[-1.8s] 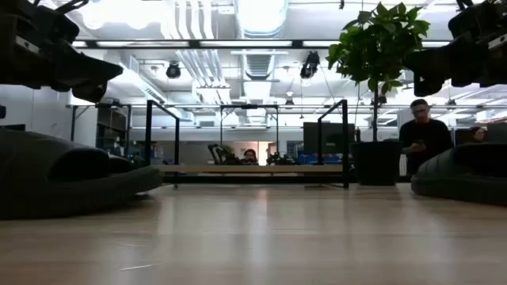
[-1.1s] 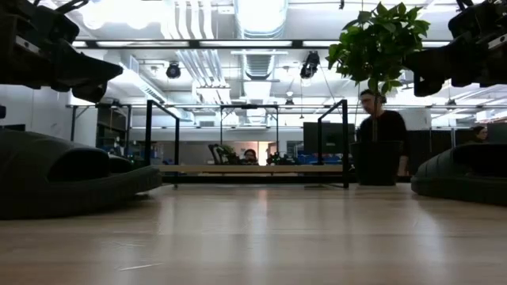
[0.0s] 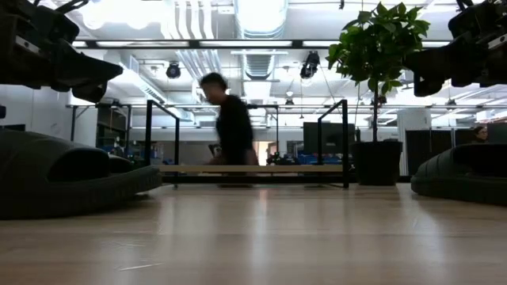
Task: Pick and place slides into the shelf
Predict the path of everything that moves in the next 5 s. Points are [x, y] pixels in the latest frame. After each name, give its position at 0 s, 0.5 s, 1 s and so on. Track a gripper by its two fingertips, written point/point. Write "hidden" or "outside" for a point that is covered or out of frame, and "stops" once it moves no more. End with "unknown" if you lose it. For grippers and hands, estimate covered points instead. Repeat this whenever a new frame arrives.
robot's left gripper: [118, 79]/[118, 79] [118, 79]/[118, 79] [118, 79]/[118, 79] [118, 79]/[118, 79] [118, 79]/[118, 79] [124, 35]/[124, 35] [141, 16]/[136, 6] [155, 29]/[151, 19] [159, 27]/[156, 17] [161, 32]/[158, 22] [163, 35]/[160, 27]
robot's right gripper: [402, 61]/[401, 62] [402, 62]/[401, 62] [402, 61]/[401, 62] [402, 61]/[401, 62] [402, 60]/[401, 61] [405, 27]/[403, 28] outside [401, 7]/[387, 18] [411, 4]/[397, 18] outside/[409, 15] [433, 26]/[418, 37]

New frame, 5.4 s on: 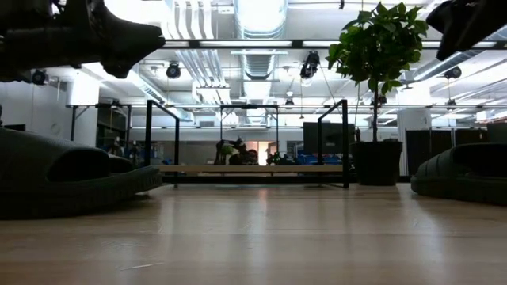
dark slide sandal: [474, 174] [474, 174] [474, 174] [474, 174] [473, 172] [470, 167] [449, 103] [411, 42] [379, 23] [349, 17] [321, 19]
robot's left gripper: [165, 41]/[163, 34] [166, 44]/[165, 36] [167, 45]/[165, 38] [167, 47]/[166, 39] [168, 47]/[166, 40] [168, 48]/[166, 41] [168, 47]/[166, 40] [167, 45]/[165, 38] [167, 41]/[165, 33] [167, 42]/[166, 34] [158, 50]/[156, 42]
robot's right gripper: [458, 52]/[440, 60] [491, 90]/[468, 91] [484, 136]/[463, 126] [477, 153]/[460, 141] [469, 161]/[459, 152] [454, 154]/[454, 154] [413, 97]/[413, 97] [390, 45]/[390, 45] [377, 27]/[377, 27] [342, 20]/[342, 20] [317, 32]/[318, 32]

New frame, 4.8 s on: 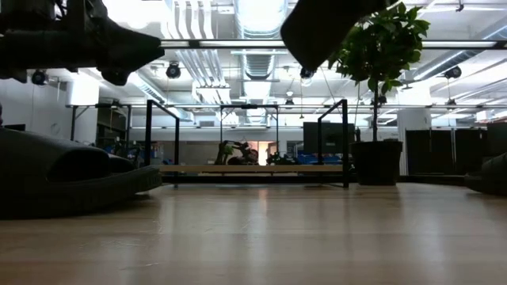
dark slide sandal: [328, 16] [311, 24] [301, 18] [283, 7] [276, 4] [280, 3] [280, 3] [278, 3] [276, 2] [268, 2] [255, 3]
robot's left gripper: [164, 51]/[162, 43] [164, 37]/[161, 30] [193, 31]/[191, 32] [207, 18]/[205, 20] [227, 16]/[224, 18] [232, 21]/[228, 24] [226, 19]/[220, 18] [236, 15]/[228, 15] [253, 20]/[248, 21] [247, 15]/[247, 15] [221, 23]/[220, 24]
robot's right gripper: [323, 26]/[323, 26] [304, 41]/[304, 41] [288, 32]/[288, 32] [278, 4]/[278, 4] outside outside outside outside outside outside outside

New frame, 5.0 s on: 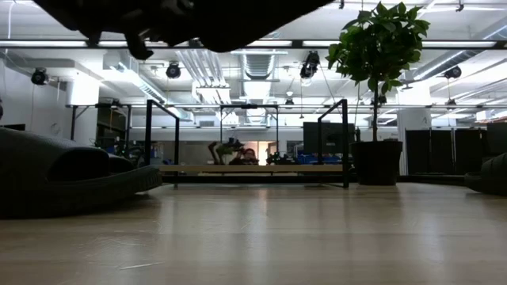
dark slide sandal: [255, 3] [222, 2] [227, 4] [227, 3] [227, 2] [224, 2] [239, 2] [240, 2] [233, 4] [216, 14] [209, 28]
robot's left gripper: [221, 23]/[220, 24] [194, 19]/[193, 20] [196, 24]/[195, 25] [197, 21]/[197, 22] [197, 21]/[197, 21] [199, 14]/[198, 16] [189, 18]/[190, 18] [157, 22]/[154, 8] [135, 16]/outside [124, 20]/[115, 1] [128, 28]/[122, 11]
robot's right gripper: outside outside outside outside outside outside outside outside outside outside [214, 19]/[217, 17]

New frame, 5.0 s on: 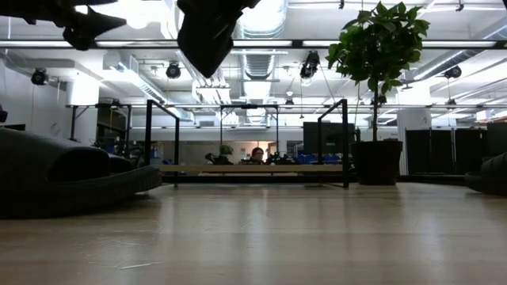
dark slide sandal: [209, 28] [225, 21] [238, 28] [237, 35] [236, 41] [228, 35] [217, 26] [205, 23] [206, 22] [217, 21] [226, 21]
robot's left gripper: [128, 28]/[122, 11] [161, 36]/[159, 32] [188, 17]/[186, 29] [216, 19]/[214, 34] [230, 27]/[228, 42] [227, 29]/[226, 33] [211, 14]/[211, 18] outside [197, 5]/[195, 9] [210, 0]/[208, 5] outside
robot's right gripper: [214, 19]/[217, 17] [231, 24]/[232, 20] [247, 24]/[249, 21] [247, 32]/[248, 29] [247, 31]/[248, 29] [243, 27]/[245, 24] [256, 0]/outside outside outside outside [248, 9]/[252, 10]

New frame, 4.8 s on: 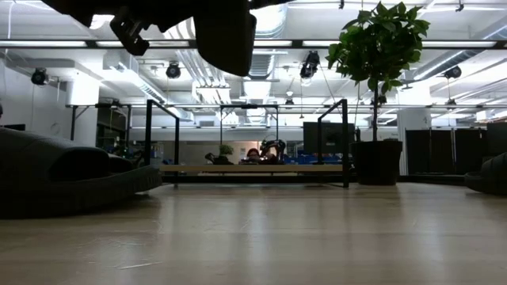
dark slide sandal: [223, 21] [229, 21] [234, 21] [245, 33] [250, 41] [249, 46] [246, 49] [244, 53] [244, 51] [241, 44] [241, 41]
robot's left gripper: outside/[208, 2] outside outside outside outside [231, 1]/[233, 17] [234, 7]/[236, 24] [233, 14]/[234, 22] [232, 21]/[232, 27] stops
robot's right gripper: [250, 8]/[254, 8] [250, 18]/[253, 17] [253, 22]/[253, 22] [259, 35]/[259, 35] [262, 43]/[262, 43] [257, 61]/[257, 61] [259, 58]/[259, 58] [255, 53]/[255, 53] [254, 50]/[254, 50] [253, 43]/[253, 43] [253, 40]/[253, 40]

